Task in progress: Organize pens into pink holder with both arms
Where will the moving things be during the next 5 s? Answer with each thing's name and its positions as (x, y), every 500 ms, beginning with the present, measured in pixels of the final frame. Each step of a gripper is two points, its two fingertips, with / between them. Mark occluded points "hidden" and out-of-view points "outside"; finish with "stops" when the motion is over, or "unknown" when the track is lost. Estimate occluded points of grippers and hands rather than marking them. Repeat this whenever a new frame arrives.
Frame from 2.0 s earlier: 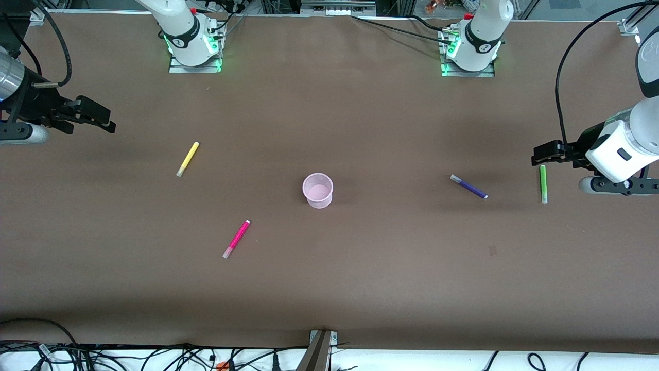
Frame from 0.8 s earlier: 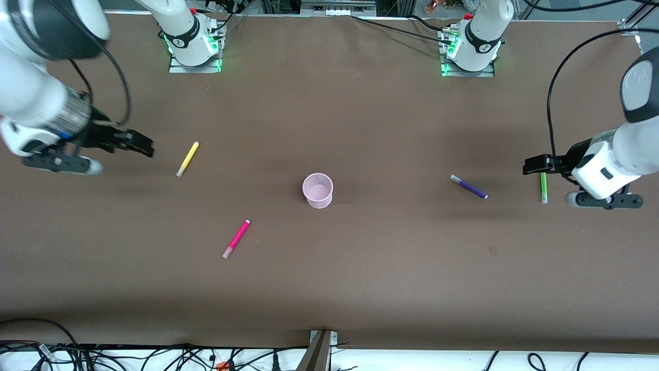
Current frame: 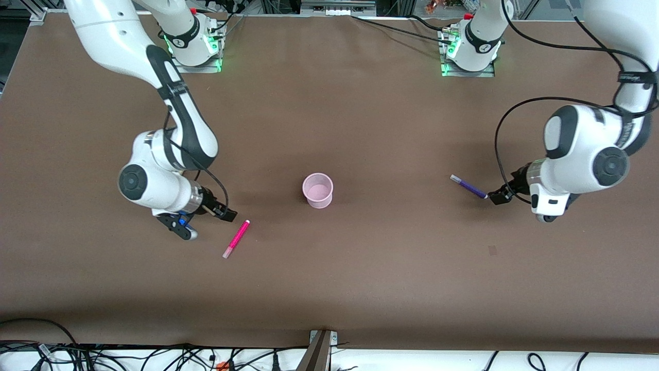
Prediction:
pink pen: (237, 239) (240, 237) (243, 235) (261, 223) (301, 197) (318, 187) (321, 183) (321, 190) stops
purple pen: (468, 187) (468, 187) (468, 187) (468, 188) (470, 193) (478, 199) (477, 205) (471, 208) (436, 198) (386, 174) (347, 177)
robot's left gripper: (490, 196)/(511, 177) (474, 204)/(480, 178) (471, 201)/(478, 177) (470, 200)/(472, 186) (474, 199)/(475, 194) (485, 205)/(485, 200) (485, 213)/(485, 207) (479, 214)/(479, 209) (442, 203)/(442, 198) (392, 181)/(393, 176) (349, 183)/(352, 178)
robot's right gripper: (214, 201)/(234, 214) (230, 215)/(244, 225) (240, 224)/(245, 228) (265, 211)/(269, 215) (316, 179)/(319, 185) (331, 170)/(334, 177) (331, 166)/(334, 172) (323, 171)/(329, 187) (260, 178)/(277, 202) (155, 159)/(186, 171) (120, 138)/(154, 143)

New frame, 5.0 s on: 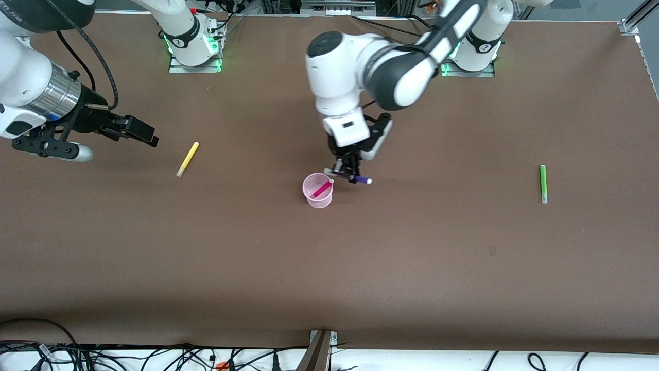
purple pen: (348, 176) (336, 182) (328, 185) (325, 187) (320, 191) (314, 194) stops
robot's left gripper: (353, 182)/(355, 177) (338, 193)/(341, 189) (334, 193)/(338, 189) (330, 196)/(334, 192) (327, 198)/(335, 190) (325, 204)/(341, 187) (376, 201)/(401, 177) (461, 185)/(497, 167) (522, 168)/(561, 165) (539, 165)/(576, 167) (534, 164)/(571, 166)
robot's right gripper: (121, 138)/(155, 143) (110, 142)/(145, 147) (97, 143)/(135, 149) (95, 148)/(133, 155) stops

